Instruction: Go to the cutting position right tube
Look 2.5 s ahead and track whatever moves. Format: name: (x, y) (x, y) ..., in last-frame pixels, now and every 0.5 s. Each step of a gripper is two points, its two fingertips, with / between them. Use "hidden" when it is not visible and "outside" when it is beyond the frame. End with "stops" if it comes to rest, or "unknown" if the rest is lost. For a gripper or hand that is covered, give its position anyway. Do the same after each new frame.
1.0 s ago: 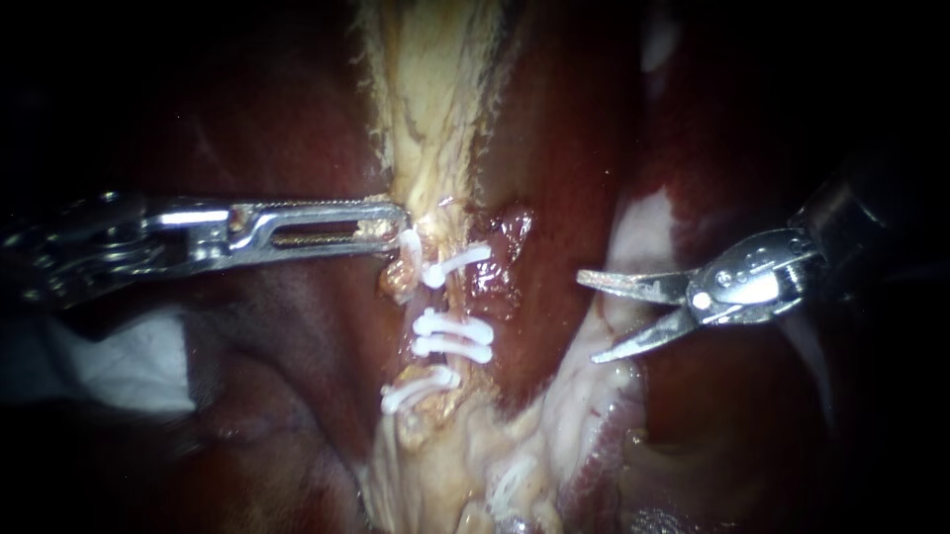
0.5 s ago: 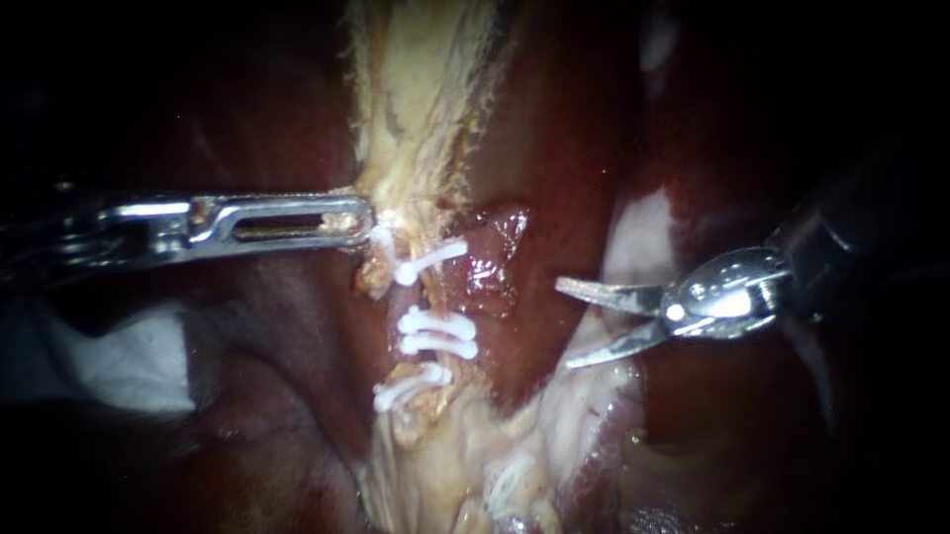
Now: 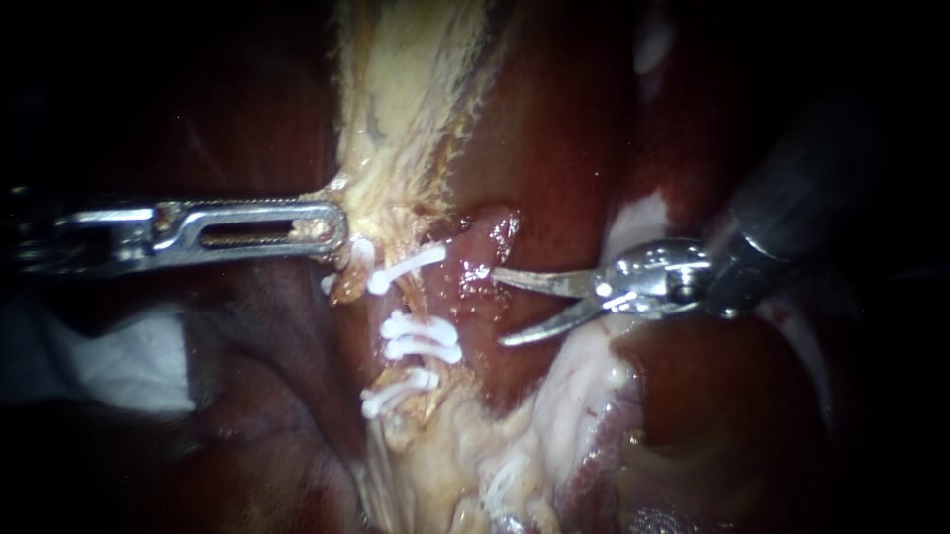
right gripper: (491, 273)/(500, 343) (446, 266)/(453, 328) (424, 275)/(431, 333) (404, 284)/(409, 340) (386, 300)/(397, 357) (362, 307)/(376, 363)

